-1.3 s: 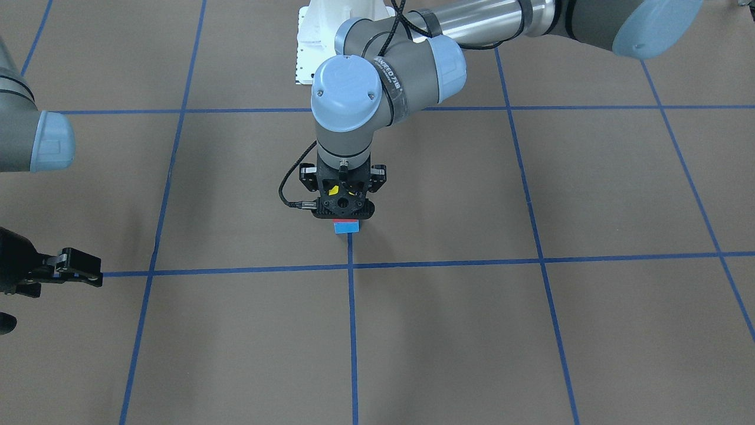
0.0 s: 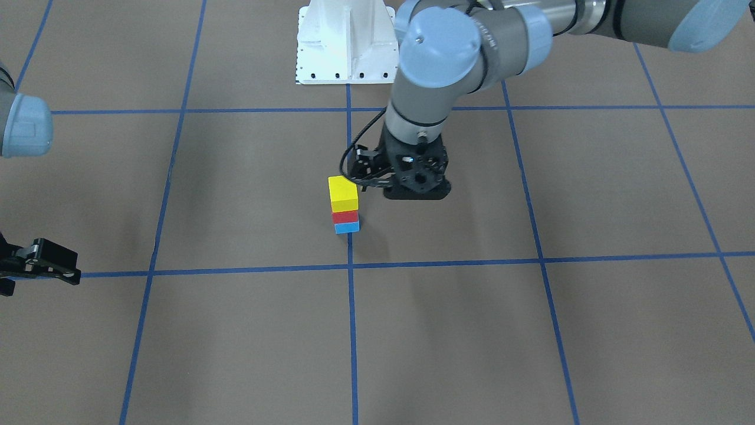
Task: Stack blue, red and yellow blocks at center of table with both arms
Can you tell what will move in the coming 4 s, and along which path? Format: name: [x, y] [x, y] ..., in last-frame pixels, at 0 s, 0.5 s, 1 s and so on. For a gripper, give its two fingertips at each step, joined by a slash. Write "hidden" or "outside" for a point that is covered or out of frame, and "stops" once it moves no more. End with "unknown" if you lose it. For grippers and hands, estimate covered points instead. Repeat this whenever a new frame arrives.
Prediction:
robot's left gripper: [414, 190]/[365, 189] [574, 188]/[523, 186] outside/[747, 184] outside outside outside outside stops
robot's right gripper: [76, 278]/[15, 289] [50, 283]/outside outside outside outside outside outside outside outside

